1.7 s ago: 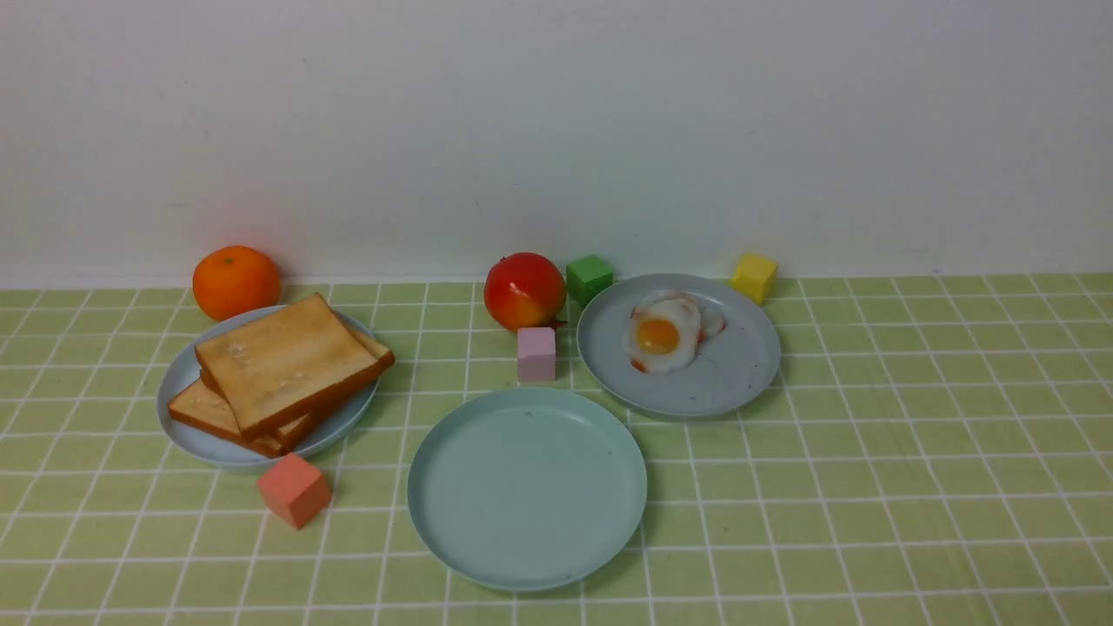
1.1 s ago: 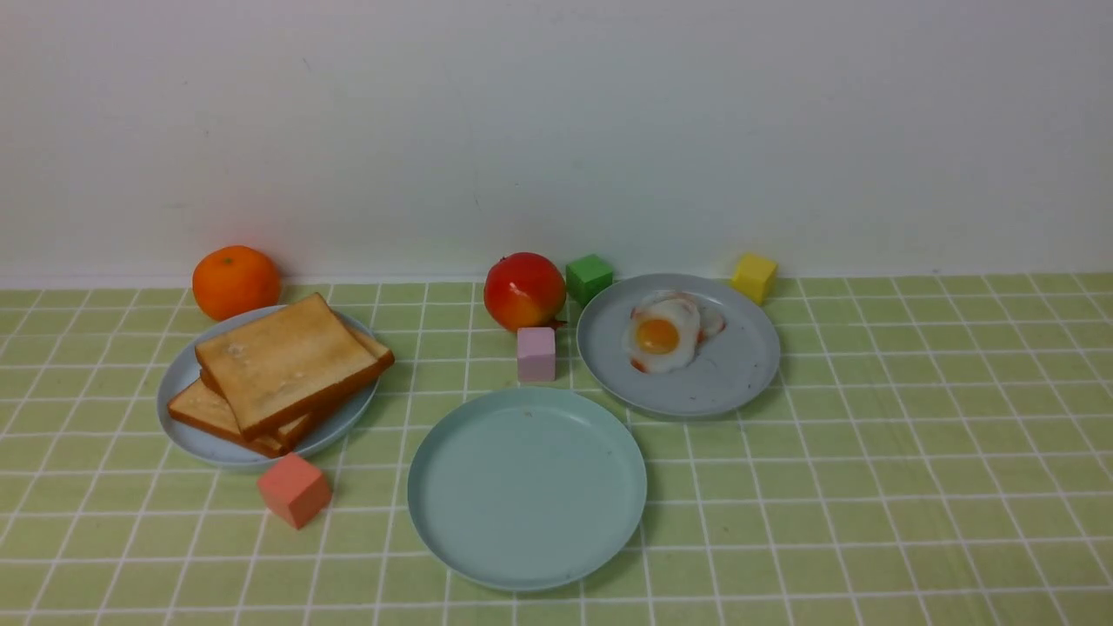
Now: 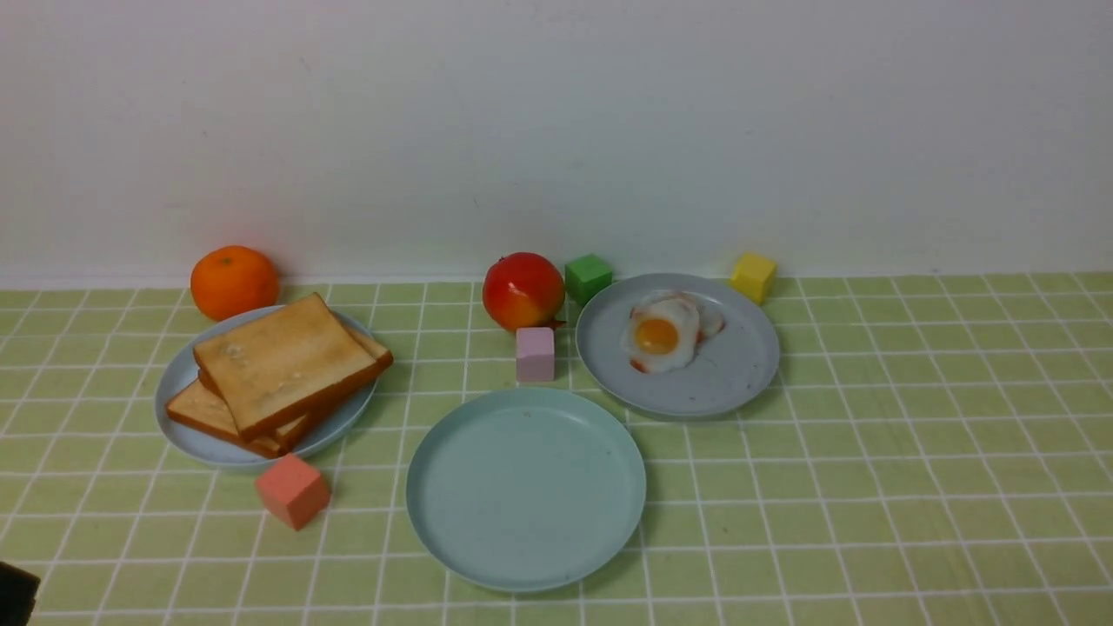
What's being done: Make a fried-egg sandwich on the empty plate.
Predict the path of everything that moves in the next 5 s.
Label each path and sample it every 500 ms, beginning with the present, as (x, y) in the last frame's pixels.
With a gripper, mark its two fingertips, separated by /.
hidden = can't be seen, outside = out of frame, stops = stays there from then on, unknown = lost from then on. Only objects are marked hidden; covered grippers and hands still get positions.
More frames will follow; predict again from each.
toast slice: (294, 363) (294, 363) (294, 363) (294, 363) (294, 363) (293, 363) (308, 354) (417, 357) (526, 464) (527, 478) (527, 478)
robot's left gripper: (6, 599)/(11, 583) (166, 549)/(194, 549) (356, 409)/(356, 409) (325, 375)/(325, 375) (293, 354)/(320, 383) (306, 376)/(331, 407) (299, 370)/(306, 381) (485, 394)/(491, 402) (549, 471)/(560, 487) (534, 446)/(570, 483) (428, 328)/(428, 328)
robot's right gripper: outside outside outside outside outside outside outside outside outside (1035, 496)/(1077, 480) (824, 391)/(865, 388)

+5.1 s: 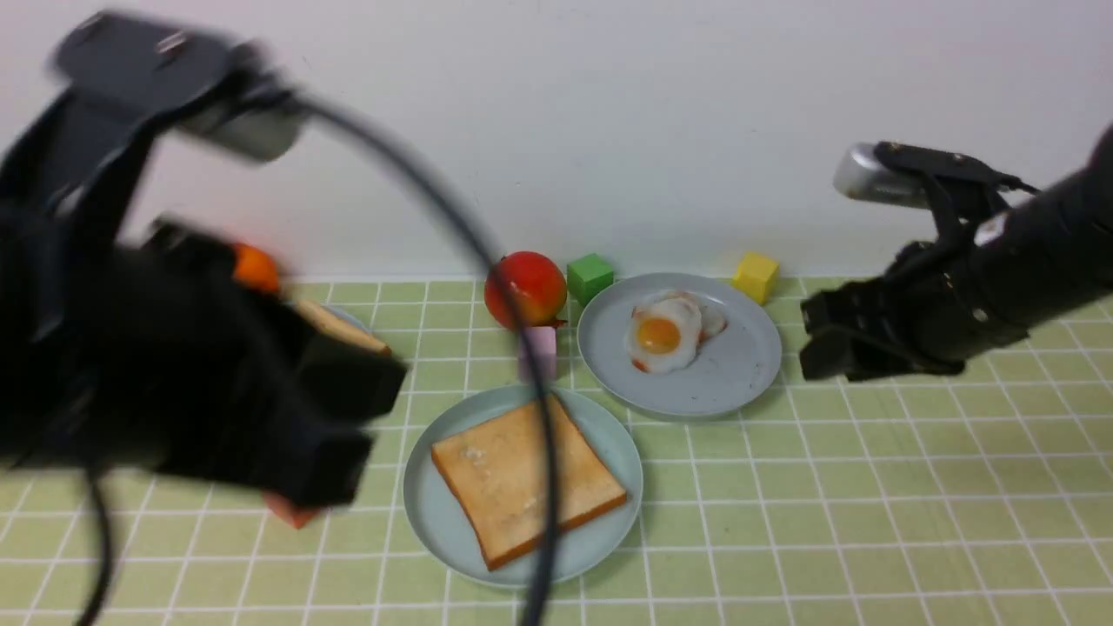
fried egg: (663, 334) (663, 334) (663, 334) (659, 334) (659, 334) (654, 335) (647, 336) (630, 308) (544, 409) (528, 456) (537, 469)
robot's left gripper: (379, 391)/(379, 391) (287, 475)/(287, 475) (292, 455)/(292, 455) (297, 454)/(297, 454) (297, 458)/(297, 458) (297, 459)/(297, 459) (297, 459)/(297, 460) (284, 451)/(286, 452) (266, 437)/(269, 439) (259, 462)/(262, 464) (257, 479)/(262, 482)
robot's right gripper: (800, 362)/(838, 364) (706, 333)/(740, 350) (685, 296)/(719, 310) (666, 296)/(698, 310) (668, 292)/(701, 304) (659, 294)/(688, 305) (670, 299)/(677, 302) (664, 238)/(670, 242) (543, 388)/(550, 390) (535, 393)/(554, 402) (599, 393)/(634, 403)

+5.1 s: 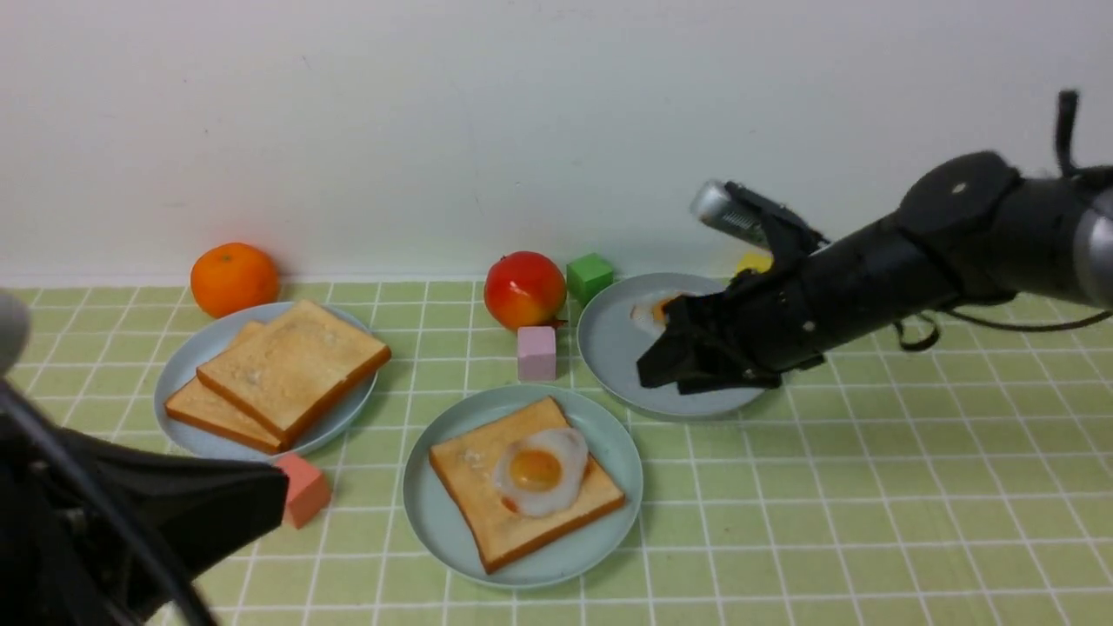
toast slice: (292, 370) (292, 370) (292, 370) (292, 370) (282, 360) (337, 354) (474, 397) (511, 445) (513, 452) (517, 464) (517, 464)
robot's left gripper: (275, 494)/(280, 498) (343, 463)/(343, 463) (314, 353)/(335, 362) (304, 369)/(351, 399) (308, 374)/(336, 394) (294, 311)/(301, 315) (533, 424)/(539, 431) (540, 462)/(545, 470) (538, 464)/(554, 490) (531, 467)/(556, 504) (494, 248)/(494, 248)
robot's right gripper: (644, 374)/(677, 380) (937, 315)/(940, 315) (1091, 380)/(1094, 379) (1096, 380)/(1100, 378) (1102, 391)/(1107, 388) outside outside outside outside outside outside

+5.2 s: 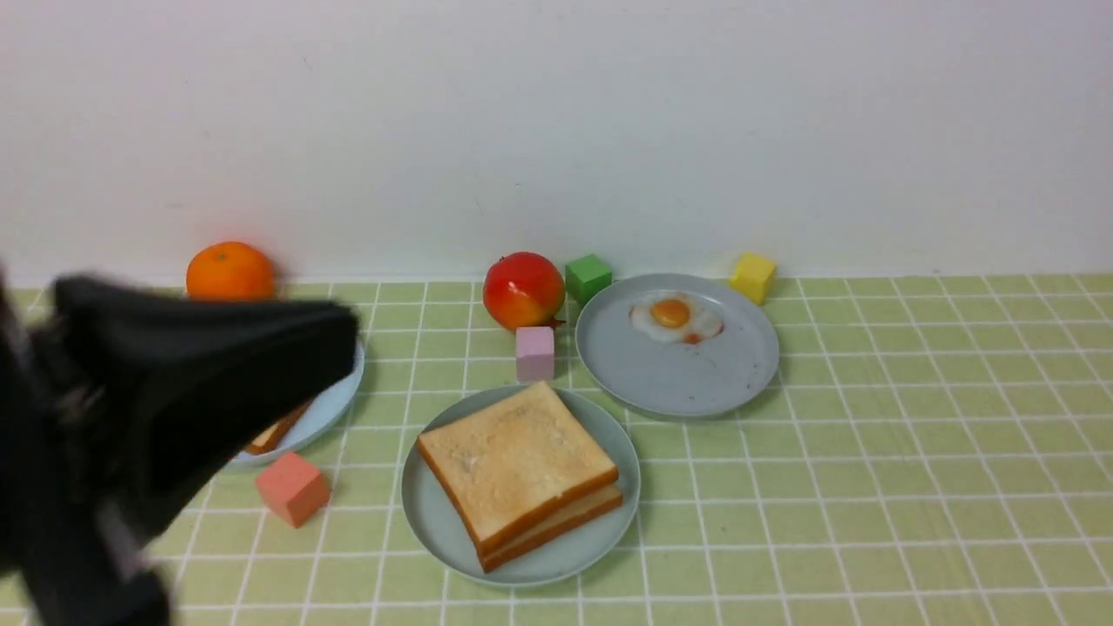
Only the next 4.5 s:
robot's left gripper: (343, 352)/(343, 352) (215, 622)/(215, 622) outside outside outside outside outside outside outside outside

